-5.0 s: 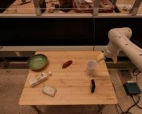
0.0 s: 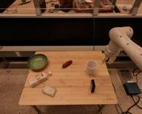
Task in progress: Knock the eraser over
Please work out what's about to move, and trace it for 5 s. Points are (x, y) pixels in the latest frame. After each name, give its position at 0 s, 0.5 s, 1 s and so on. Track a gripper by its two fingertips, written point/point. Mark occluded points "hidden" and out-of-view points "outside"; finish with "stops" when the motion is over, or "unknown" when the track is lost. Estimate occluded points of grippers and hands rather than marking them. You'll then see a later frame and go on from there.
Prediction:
robot's right gripper: (110, 63)/(101, 63) (109, 63)/(100, 63) (109, 63)/(99, 63) (108, 62)/(99, 62) (107, 62)/(98, 62) (107, 63)/(98, 63) (109, 64)/(100, 64) (108, 64)/(99, 64) (107, 63)/(98, 63) (107, 63)/(97, 63) (106, 63)/(97, 63)

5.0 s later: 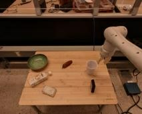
robot's right gripper: (106, 63)/(97, 63) (106, 62)/(97, 62) (109, 65)/(100, 65) (108, 63)/(99, 63) (107, 63)/(98, 63) (106, 63)/(97, 63) stops

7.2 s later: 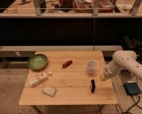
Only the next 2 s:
robot's right gripper: (105, 79)/(97, 80) (106, 78)/(98, 79) (106, 79)/(97, 80) (107, 82)/(98, 83) (105, 83)/(97, 84)

